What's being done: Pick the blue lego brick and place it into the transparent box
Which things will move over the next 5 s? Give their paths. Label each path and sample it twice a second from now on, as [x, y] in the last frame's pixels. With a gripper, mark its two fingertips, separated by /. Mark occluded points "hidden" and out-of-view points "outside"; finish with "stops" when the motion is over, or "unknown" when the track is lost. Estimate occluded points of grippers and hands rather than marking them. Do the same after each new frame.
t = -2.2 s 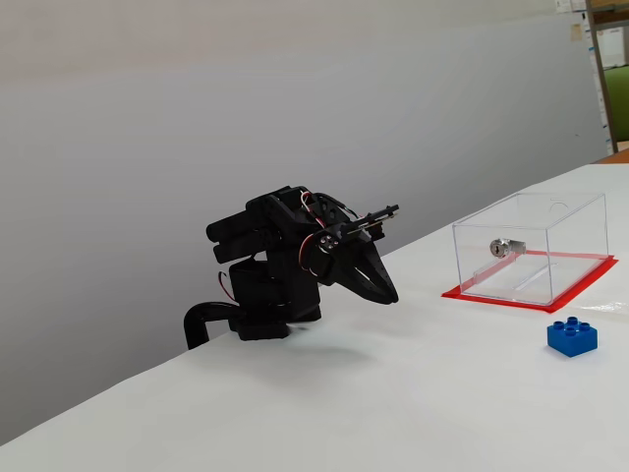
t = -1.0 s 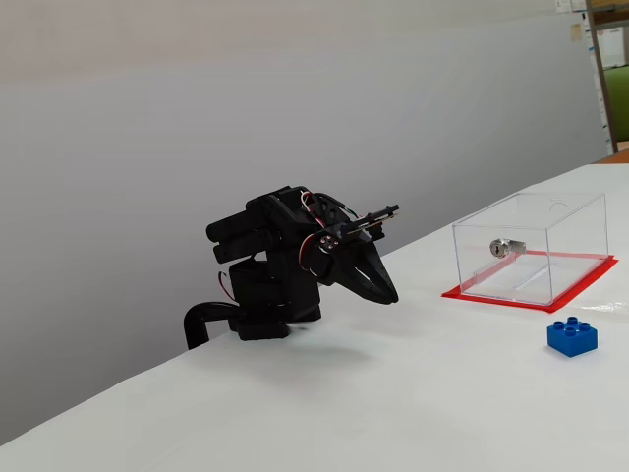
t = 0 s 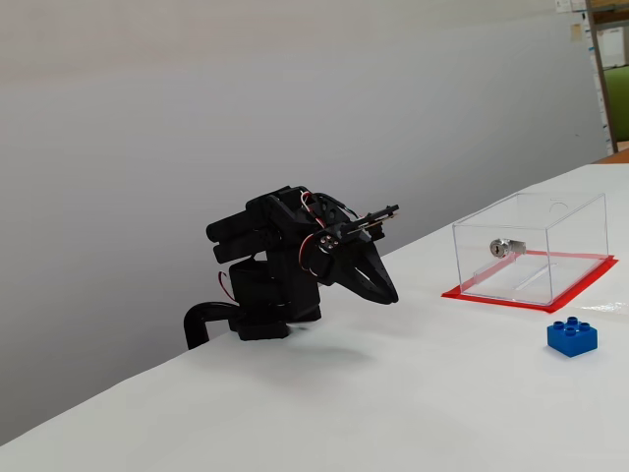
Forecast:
black robot gripper: [389, 302]/[396, 299] [389, 302]/[396, 299] [389, 302]/[396, 299] [389, 302]/[396, 299] [389, 302]/[396, 299] [389, 302]/[397, 299] [395, 300]/[402, 297] [400, 278]/[407, 275] [408, 240]/[416, 237] [442, 201]/[449, 198] [493, 198]/[499, 195]

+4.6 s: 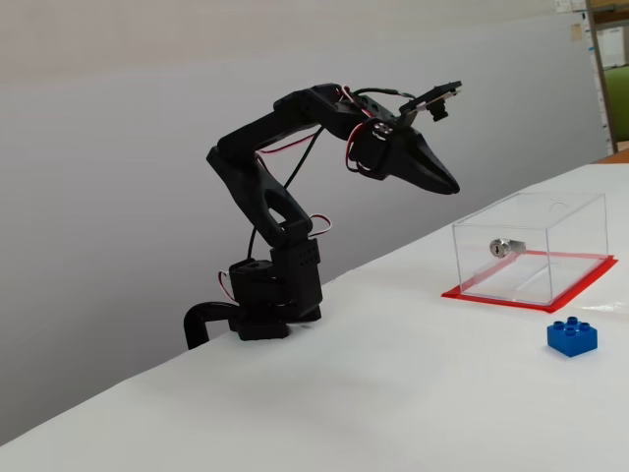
black robot gripper: [451, 193]/[458, 190] [504, 199]/[510, 196] [527, 237]/[534, 233] [516, 280]/[536, 264] [510, 305]/[551, 277] [517, 313]/[569, 278] [529, 324]/[585, 288] [535, 335]/[591, 301] [538, 342]/[594, 309] [541, 350]/[597, 317] [556, 349]/[598, 322]

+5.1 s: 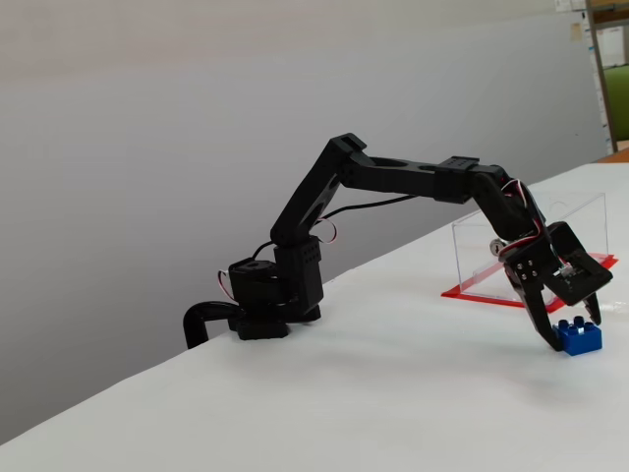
blue lego brick: [578, 336] [577, 336] [577, 337] [577, 337] [577, 335] [593, 302] [600, 205] [578, 110] [569, 99] [556, 118] [541, 145]
black robot gripper: [559, 349]/[598, 323] [551, 347]/[595, 322] [554, 348]/[593, 323] [556, 349]/[592, 325] [558, 348]/[592, 324] [577, 319]/[603, 289] [590, 224]/[602, 191] [573, 127]/[575, 100] [570, 110]/[568, 96] [558, 128]/[554, 119] [543, 156]/[539, 148]

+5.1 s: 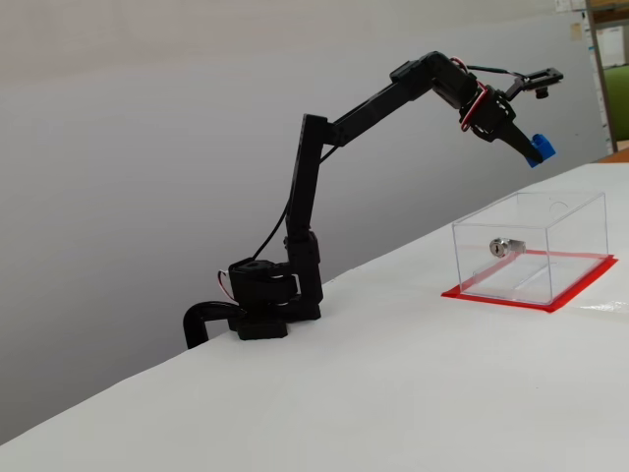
blue lego brick: [539, 150] [543, 200] [546, 250] [569, 252] stops
black robot gripper: [541, 161]/[536, 153] [540, 163]/[532, 152] [540, 165]/[529, 151] [540, 166]/[530, 152] [537, 158]/[534, 153] [519, 150]/[521, 148] [468, 155]/[473, 151] [430, 187]/[437, 184] [413, 234]/[421, 231] [397, 281]/[405, 278] [390, 296]/[397, 293]

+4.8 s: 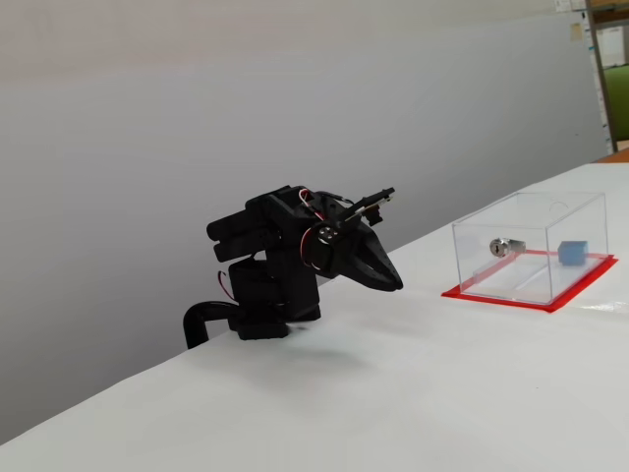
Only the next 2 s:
black robot gripper: [394, 289]/[401, 287] [384, 306]/[392, 303] stops

